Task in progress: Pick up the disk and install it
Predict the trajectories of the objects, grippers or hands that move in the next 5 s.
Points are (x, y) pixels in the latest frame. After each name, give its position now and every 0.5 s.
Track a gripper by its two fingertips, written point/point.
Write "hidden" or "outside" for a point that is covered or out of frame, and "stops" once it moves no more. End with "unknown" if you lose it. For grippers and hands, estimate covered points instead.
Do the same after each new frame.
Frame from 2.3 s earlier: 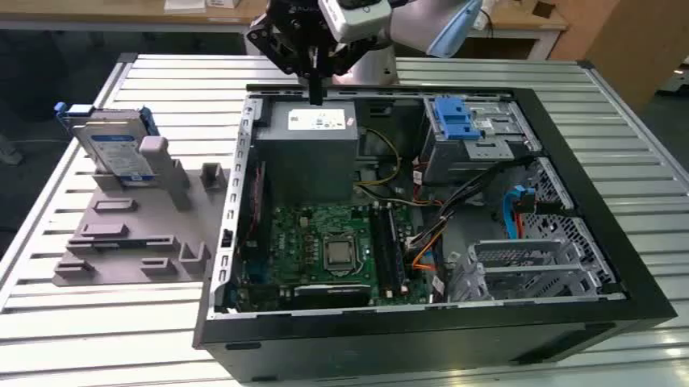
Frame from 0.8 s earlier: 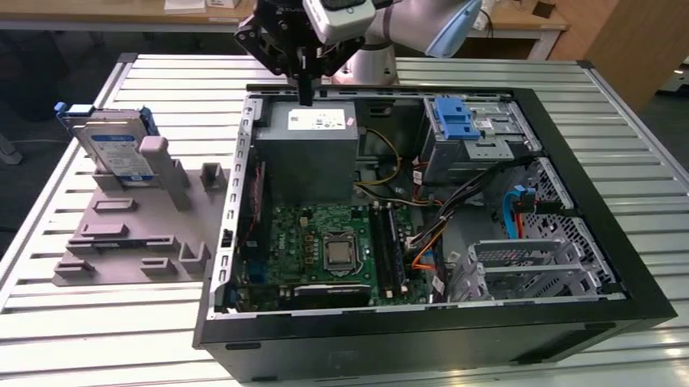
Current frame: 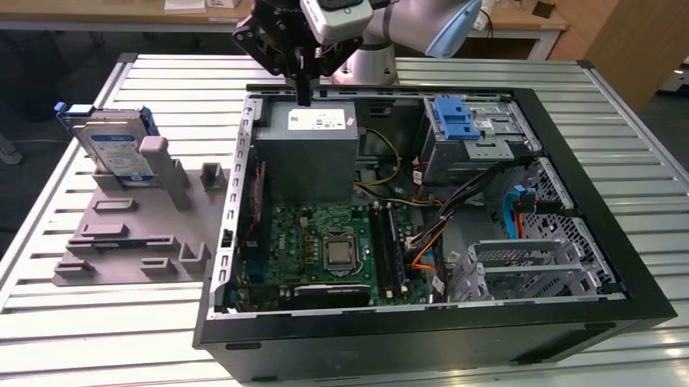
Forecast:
gripper: (300, 106)/(299, 106) (299, 106)/(299, 106) (299, 106)/(298, 106) (298, 106)/(298, 106) (296, 106)/(295, 106) (295, 106)/(294, 106) (294, 106)/(293, 106) (293, 107)/(292, 107) (292, 107)/(291, 107) (284, 110)/(284, 110) (282, 110)/(282, 110)

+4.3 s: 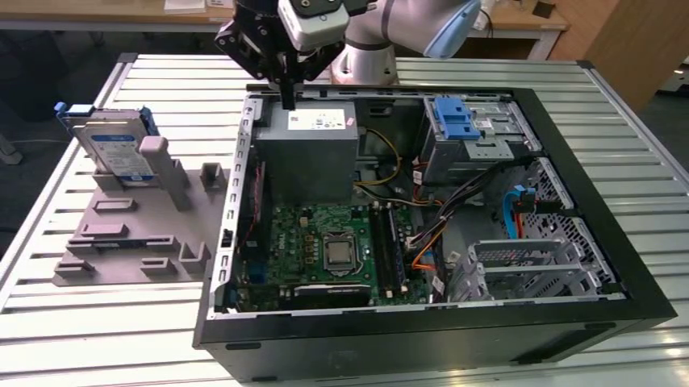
gripper: (285, 110)/(284, 110) (283, 110)/(283, 110) (281, 110)/(280, 110) (279, 110)/(279, 110) (278, 110)/(277, 110) (276, 110)/(276, 110) (269, 111)/(268, 111) (268, 111)/(267, 111) (264, 111)/(263, 111) (256, 109)/(255, 109) (250, 109)/(250, 109)

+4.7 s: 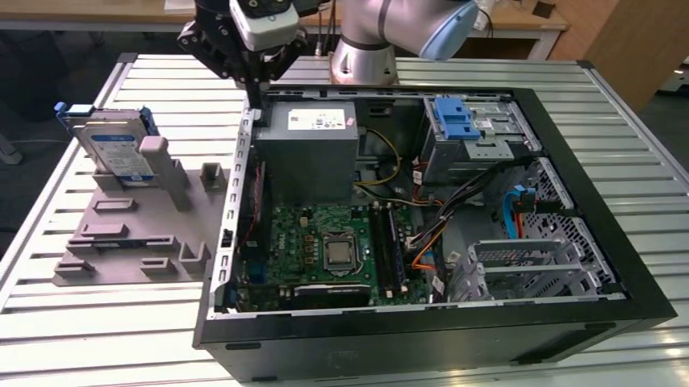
gripper: (253, 109)/(252, 109) (248, 108)/(248, 108) (245, 108)/(244, 108) (242, 107)/(241, 107) (239, 107)/(238, 107) (234, 107)/(234, 107) (228, 106)/(228, 106) (224, 105)/(223, 105) (224, 105)/(223, 105) (222, 105)/(222, 105) (217, 105)/(216, 105)

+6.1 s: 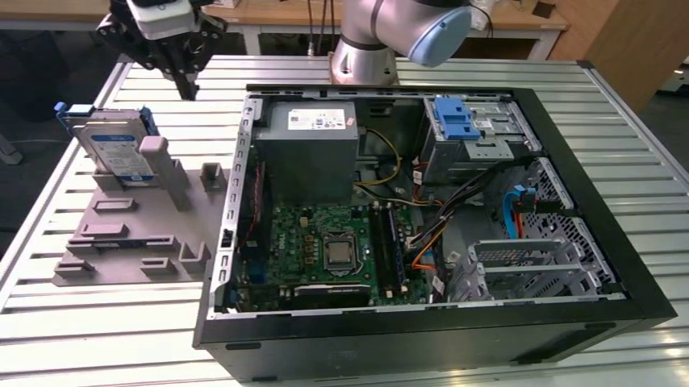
gripper: (185, 101)/(184, 101) (168, 97)/(167, 97) (151, 95)/(150, 95) (146, 98)/(146, 98) (133, 95)/(132, 95) (116, 95)/(115, 95) (98, 98)/(98, 98) (81, 100)/(81, 100) (71, 99)/(71, 99) stops

